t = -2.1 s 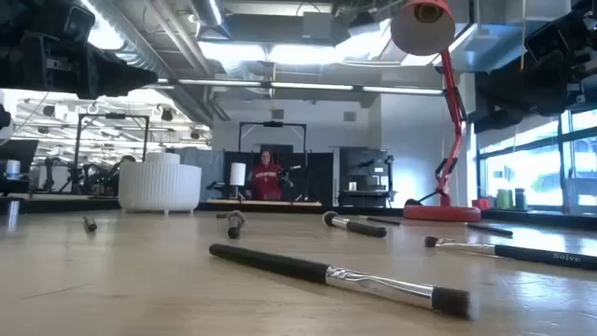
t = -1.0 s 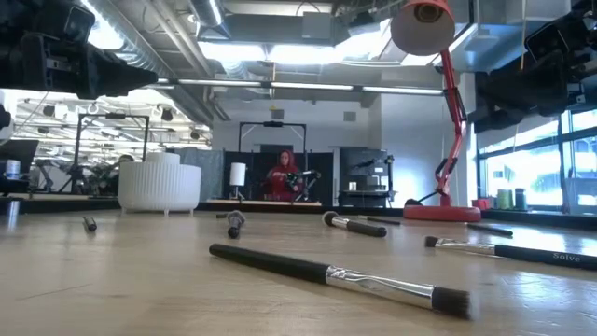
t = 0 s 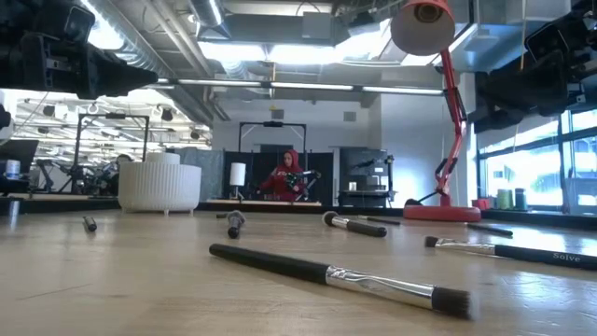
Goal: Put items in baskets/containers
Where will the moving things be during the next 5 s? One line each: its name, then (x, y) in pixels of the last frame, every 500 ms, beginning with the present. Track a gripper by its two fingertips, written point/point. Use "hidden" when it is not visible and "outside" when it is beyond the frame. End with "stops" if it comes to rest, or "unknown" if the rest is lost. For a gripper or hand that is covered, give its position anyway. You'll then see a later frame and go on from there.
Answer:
thin black makeup brush: (483, 229) (483, 229) (483, 229) (483, 229) (483, 229) (477, 228) (470, 228) (461, 228) (445, 228) (434, 228) (432, 228)
robot's left gripper: (157, 78)/(156, 78) (162, 67)/(162, 67) outside (158, 70)/(158, 69) (174, 82)/(175, 82) (186, 121)/(186, 121) (169, 143)/(170, 143) (173, 146)/(173, 146) (178, 143)/(178, 143) (178, 151)/(178, 151) (177, 151)/(178, 151)
robot's right gripper: (483, 93)/(477, 96) (473, 48)/(469, 52) (454, 67)/(453, 71) (453, 157)/(456, 161) (454, 183)/(458, 186) (465, 213)/(470, 214) (449, 220)/(460, 224) (428, 214)/(438, 217) (368, 195)/(377, 195) (363, 224)/(372, 222) (364, 226)/(366, 226)

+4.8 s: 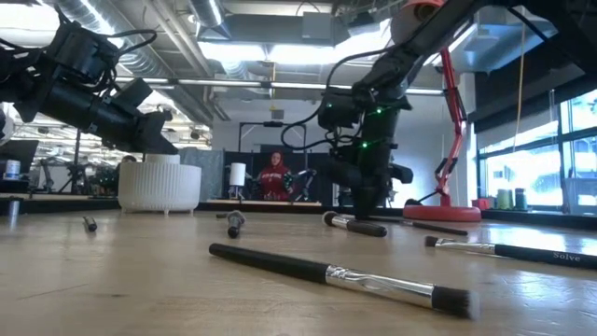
thin black makeup brush: (432, 228) (432, 228) (417, 228) (401, 228) (388, 229) (386, 229) stops
thin black makeup brush: (378, 220) (369, 212) (367, 215) (364, 217) (353, 212) (310, 175) (267, 138) (244, 118) (231, 117) (218, 119) (193, 131)
robot's left gripper: (177, 151)/(178, 151) (181, 143)/(181, 143) (196, 125)/(196, 125) (194, 125)/(194, 125) (193, 125)/(193, 125) (193, 125)/(194, 125) (200, 105)/(203, 99) (223, 94)/(224, 85) (244, 86)/(245, 78) (236, 96)/(237, 96) (191, 76)/(192, 76)
robot's right gripper: (362, 226)/(364, 225) (344, 203)/(344, 203) (310, 182)/(311, 182) (312, 209)/(319, 208) (320, 214)/(321, 214) (292, 189)/(292, 189) (245, 102)/(245, 102) (237, 72)/(237, 72) (236, 69)/(236, 69) (243, 96)/(246, 99) (283, 156)/(291, 159)

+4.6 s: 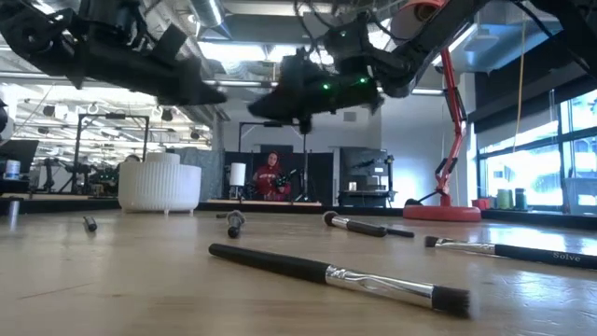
thin black makeup brush: (215, 119) (188, 133) (160, 147) (167, 172) (167, 172) (167, 172) (159, 172) stops
thin black makeup brush: (228, 216) (228, 216) (228, 216) (228, 216) (228, 216) (228, 216) (228, 215) (228, 215) (235, 133) (161, 85) (140, 117)
robot's left gripper: (224, 100)/(225, 99) (183, 87)/(184, 88) (165, 121)/(169, 121) (181, 115)/(191, 114) (228, 161)/(239, 160) (238, 196)/(251, 198) (230, 209)/(241, 213) (240, 218)/(240, 218) (247, 138)/(247, 138) (163, 79)/(164, 79) (135, 91)/(135, 91)
robot's right gripper: (252, 111)/(256, 116) (285, 162)/(293, 165) (287, 164)/(295, 167) (320, 124)/(328, 127) (342, 137)/(349, 141) (349, 143)/(355, 146) (342, 136)/(348, 140) (343, 137)/(349, 140) (345, 138)/(351, 141) (343, 137)/(349, 140) (333, 126)/(339, 130)

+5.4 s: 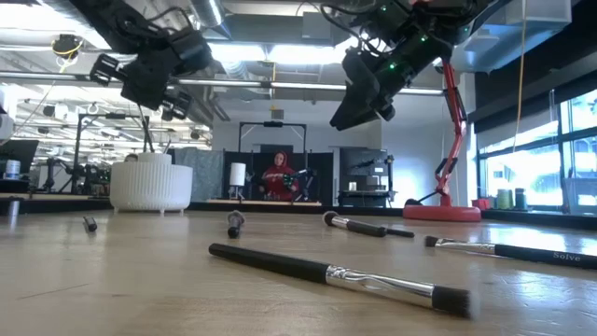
thin black makeup brush: (146, 132) (153, 154) (153, 166) (153, 173) stops
thick round-headed makeup brush: (235, 224) (235, 224) (235, 224) (235, 224) (233, 224) (234, 224) (230, 223) (207, 211) (191, 162) (177, 97) (152, 121)
robot's left gripper: (141, 101)/(142, 101) (149, 116)/(151, 117) (209, 125)/(217, 125) (245, 186)/(259, 179) (232, 212)/(245, 207) (226, 203)/(246, 198) (212, 235)/(233, 232) (220, 224)/(225, 224) (224, 145)/(229, 145) (183, 74)/(188, 76) (154, 99)/(160, 100)
robot's right gripper: (332, 125)/(338, 128) (334, 127)/(340, 130) (345, 136)/(352, 137) (355, 125)/(360, 129) (359, 123)/(365, 126) (363, 127)/(369, 130) (363, 127)/(368, 129) (363, 127)/(368, 129) (361, 126)/(367, 129) stops

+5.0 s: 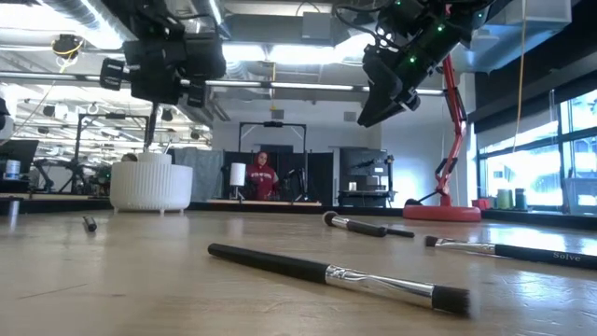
thick round-headed makeup brush: (152, 121) (152, 136) (153, 168) (153, 168) (153, 168) hidden hidden (153, 168) stops
thin black makeup brush: (90, 224) (90, 224) (90, 224) (90, 224) (90, 224) (90, 224) (90, 223) (66, 211) (77, 187) (116, 158) (147, 138)
robot's left gripper: (154, 99)/(160, 100) (151, 105)/(159, 107) (172, 117)/(183, 121) (158, 151)/(170, 151) (88, 185)/(109, 188) (68, 210)/(99, 210) (79, 227)/(101, 225) (85, 224)/(86, 224) (153, 124)/(155, 125) (148, 84)/(149, 84) (151, 106)/(152, 106)
robot's right gripper: (360, 123)/(366, 125) (360, 123)/(366, 125) (360, 124)/(366, 125) (367, 136)/(374, 137) (369, 137)/(376, 139) (369, 137)/(376, 139) (369, 137)/(376, 139) (369, 137)/(376, 139) (365, 133)/(372, 135) (361, 129)/(367, 131) (361, 129)/(367, 131)

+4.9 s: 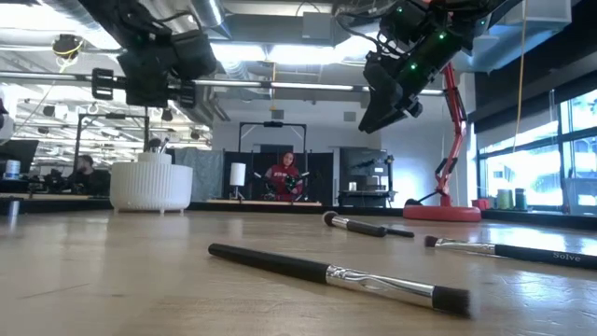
thin black makeup brush: (146, 135) (149, 149) (152, 163) (154, 171) stops
thin black makeup brush: hidden hidden hidden hidden hidden hidden hidden hidden (108, 121) (148, 128) (171, 132)
robot's left gripper: (147, 104)/(148, 104) (153, 111)/(157, 112) (199, 130)/(206, 131) (50, 128)/(55, 127) outside outside outside outside (50, 160)/(49, 160) (172, 111)/(171, 111) (160, 101)/(160, 102)
robot's right gripper: (361, 129)/(367, 131) (361, 129)/(367, 131) (365, 133)/(371, 135) (370, 138)/(377, 139) stops

